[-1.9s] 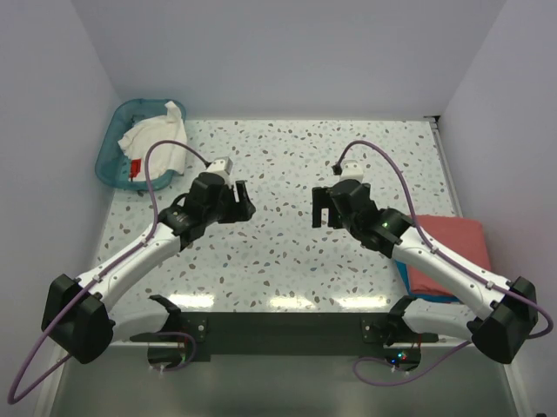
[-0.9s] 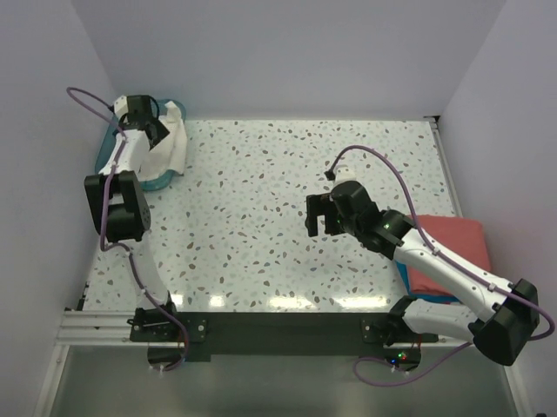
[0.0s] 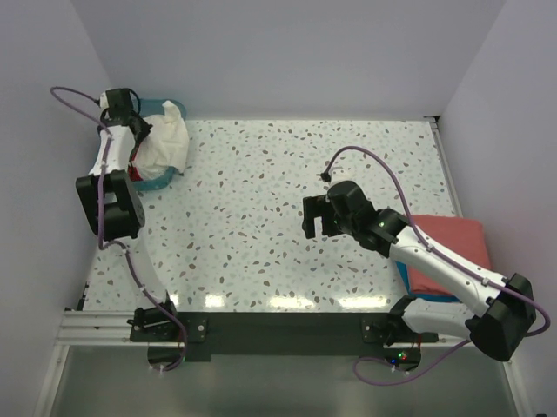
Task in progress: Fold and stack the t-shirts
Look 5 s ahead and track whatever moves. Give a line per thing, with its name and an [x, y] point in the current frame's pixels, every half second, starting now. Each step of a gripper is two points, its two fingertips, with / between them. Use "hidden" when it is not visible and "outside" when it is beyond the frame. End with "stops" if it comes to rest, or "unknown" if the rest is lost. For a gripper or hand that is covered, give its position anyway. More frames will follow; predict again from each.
white t-shirt with red print: [159, 145] [155, 100] [253, 144] [287, 204] [287, 204] [287, 204] [287, 204] [280, 200] [265, 183] [266, 184] [273, 190]
robot's left gripper: [144, 132]/[144, 132] [157, 40]/[157, 40] [216, 57]/[217, 57] [243, 168]/[256, 164] [237, 222]/[251, 219] [240, 239]/[256, 237] [247, 238]/[247, 238] [219, 215]/[219, 215] [209, 155]/[209, 155] [210, 162]/[210, 162] [205, 160]/[205, 160]
robot's right gripper: [303, 225]/[332, 219] [304, 225]/[333, 219] [315, 212]/[346, 207] [314, 217]/[345, 215] [305, 231]/[334, 228] [302, 242]/[329, 239] [302, 242]/[327, 239] [302, 227]/[326, 226] [317, 211]/[337, 215] [308, 224]/[321, 226] [359, 216]/[359, 216]

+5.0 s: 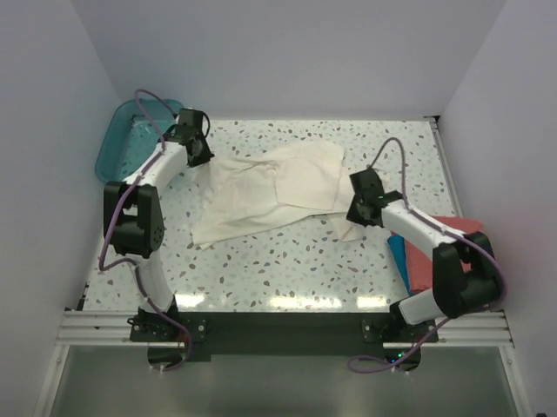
white t-shirt with red print: [272, 189] [274, 193] [277, 189] [277, 189] [277, 189] [277, 189] [277, 188] [282, 181] [278, 202] [273, 165] [276, 118]
robot's left gripper: [205, 160]/[205, 160] [207, 138]/[207, 138] [196, 121]/[213, 115] [204, 196]/[216, 190] [212, 249]/[224, 242] [213, 254]/[225, 247] [218, 244]/[218, 244] [179, 158]/[179, 158] [154, 110]/[154, 110] [195, 44]/[195, 44] [167, 40]/[167, 40]
robot's right gripper: [354, 218]/[354, 218] [372, 216]/[372, 216] [372, 219]/[372, 219] [369, 225]/[369, 225] [367, 226]/[367, 226] [367, 226]/[367, 226] [367, 226]/[367, 226] [398, 174]/[398, 174] [420, 113]/[420, 113] [360, 70]/[360, 70] [398, 59]/[398, 59]

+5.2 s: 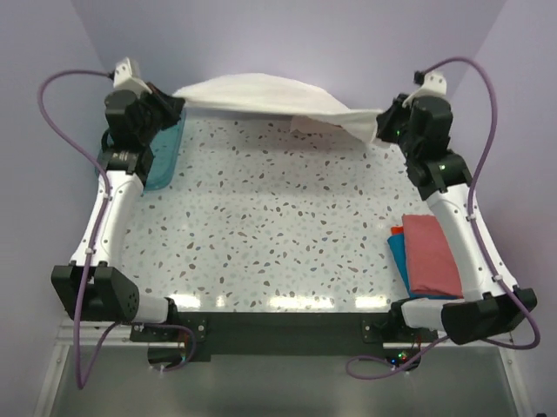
white t-shirt with red print: [277, 102] [283, 172] [285, 185] [285, 181] [285, 176] stops
robot's left gripper: [180, 99]/[180, 99] [193, 224]/[193, 224] [192, 235]/[192, 235] [190, 212]/[190, 212] [192, 201]/[192, 201] [187, 201]/[193, 196] [180, 208]/[191, 196] [185, 233]/[196, 223] stops
robot's right gripper: [382, 115]/[382, 115] [358, 251]/[358, 251] [357, 254]/[357, 254] [353, 216]/[353, 216] [346, 195]/[346, 195] [345, 181]/[349, 183] [348, 183]/[365, 190] [352, 195]/[365, 200] [356, 179]/[356, 179] [338, 167]/[338, 167] [327, 166]/[342, 166]

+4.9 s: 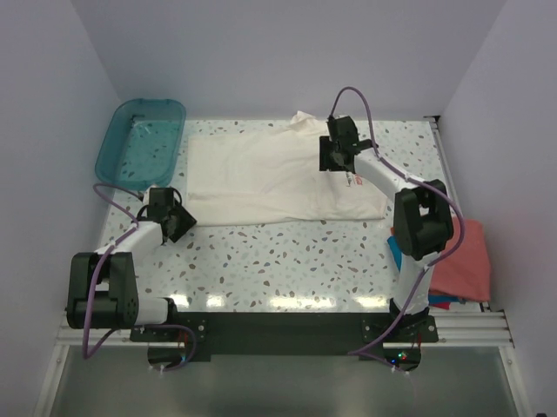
white t-shirt with red print: [285, 175] [285, 175] [285, 175] [285, 175] [285, 176] [285, 176] [285, 176] [285, 176] [284, 177] [280, 186] [280, 209]
robot's left gripper: [185, 232]/[194, 223] [185, 232]/[193, 224] [185, 232]/[193, 223] [188, 230]/[190, 228] [187, 231]/[187, 231] [184, 231]/[189, 227] [184, 234]/[193, 224] [187, 227]/[192, 222] [187, 222]/[187, 222] [174, 224]/[174, 224] [168, 240]/[180, 225]
robot's right gripper: [325, 165]/[338, 165] [357, 181]/[365, 184] [351, 202]/[359, 204] [364, 200]/[364, 200] [374, 206]/[378, 207] [369, 217]/[387, 226] [369, 227]/[384, 236] [373, 222]/[386, 231] [377, 215]/[377, 215] [382, 228]/[382, 228] [373, 242]/[392, 258]

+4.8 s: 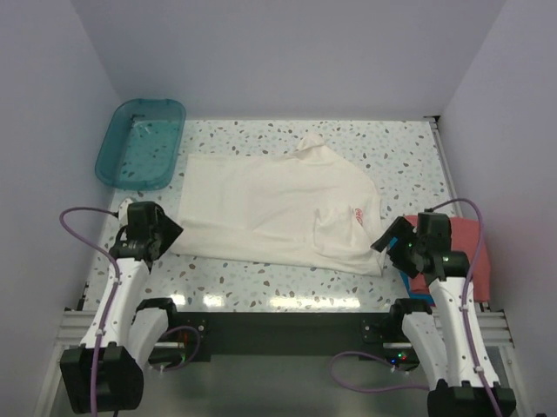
robot's left gripper: [167, 243]/[179, 229] [178, 219]/[189, 207] [188, 208]/[200, 197] [189, 207]/[201, 196] [189, 207]/[201, 196] [188, 207]/[201, 196] [189, 209]/[202, 198] [187, 171]/[201, 162] [191, 156]/[203, 149] [192, 159]/[201, 153] [197, 156]/[197, 156]
robot's right gripper: [374, 245]/[393, 262] [367, 215]/[381, 224] [357, 211]/[363, 212] [357, 218]/[364, 220] [358, 222]/[361, 222] [366, 214]/[366, 214] [367, 219]/[375, 222] [349, 167]/[363, 171] [336, 154]/[348, 157] [340, 147]/[352, 151] [329, 141]/[343, 146]

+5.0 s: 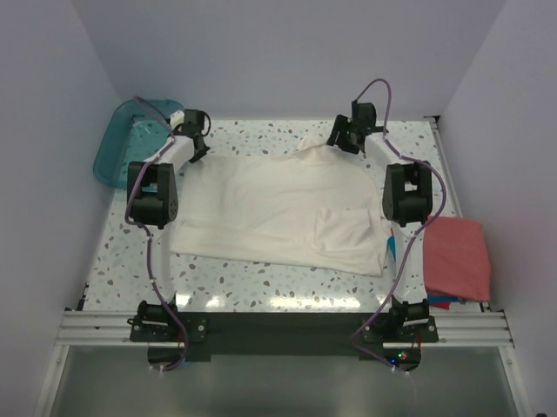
white t-shirt with red print: [280, 209] [280, 209] [280, 209] [280, 209] [280, 207] [280, 208] [280, 213] [280, 223] stops
robot's left gripper: [197, 156]/[197, 156] [198, 155]/[198, 155] [198, 155]/[198, 155] [199, 154]/[199, 154] [198, 151]/[198, 151] [197, 151]/[197, 151] [194, 158]/[194, 158] [187, 181]/[187, 181] [181, 213]/[189, 205] [182, 205]/[191, 195] [188, 206]/[196, 197]
robot's right gripper: [328, 142]/[342, 147] [323, 135]/[335, 142] [315, 137]/[324, 143] [319, 141]/[319, 141] [325, 143]/[325, 143] [338, 138]/[338, 138] [341, 159]/[341, 159] [340, 193]/[340, 193] [339, 214]/[353, 220] [314, 181]/[329, 180] [309, 190]/[322, 186]

